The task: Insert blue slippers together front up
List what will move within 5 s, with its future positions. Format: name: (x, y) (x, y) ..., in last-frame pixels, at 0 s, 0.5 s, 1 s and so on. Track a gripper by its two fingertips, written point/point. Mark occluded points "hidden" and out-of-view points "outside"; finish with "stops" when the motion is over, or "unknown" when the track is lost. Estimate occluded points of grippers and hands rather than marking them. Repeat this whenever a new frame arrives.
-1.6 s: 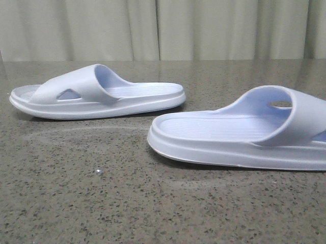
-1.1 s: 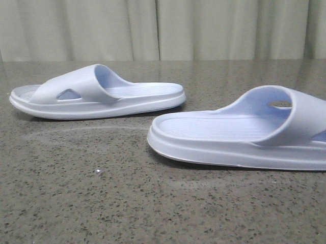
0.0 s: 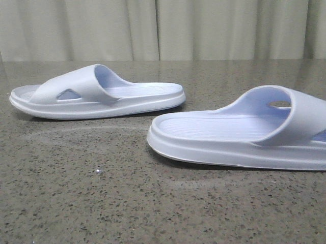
pale blue slipper: (265, 133) (265, 133) (265, 133) (265, 133) (265, 133) (265, 133) (263, 133) (254, 132) stops
left gripper: outside outside outside outside outside outside outside outside outside (19, 66)/(7, 87) (37, 84)/(17, 108)

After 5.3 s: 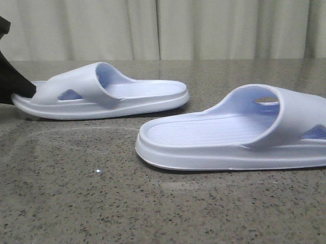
pale blue slipper: (99, 94) (90, 85) (53, 64) (54, 54) (74, 37) (93, 32) (98, 41) (97, 39) (93, 47) (87, 77) (85, 93)
pale blue slipper: (254, 132) (260, 118) (267, 69) (251, 30) (234, 15) (208, 13) (178, 29) (170, 28) (166, 40) (159, 78) (150, 75)
left gripper: (34, 93)/(21, 104) (22, 68)/(9, 79) outside outside outside (12, 17)/(0, 33) (26, 10)/(13, 26) (25, 9)/(11, 26) (21, 21)/(6, 38) (17, 49)/(3, 63) (15, 72)/(1, 88)
right gripper: outside outside outside outside outside (296, 10)/(311, 24) (257, 28)/(269, 40) (245, 26)/(255, 42) (262, 18)/(270, 37) (307, 11)/(313, 28) (308, 9)/(313, 25)

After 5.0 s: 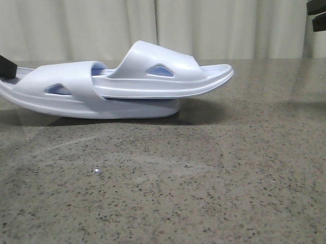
pale blue slipper: (85, 93) (88, 99) stops
pale blue slipper: (150, 75) (144, 71) (145, 72) (146, 73) stops

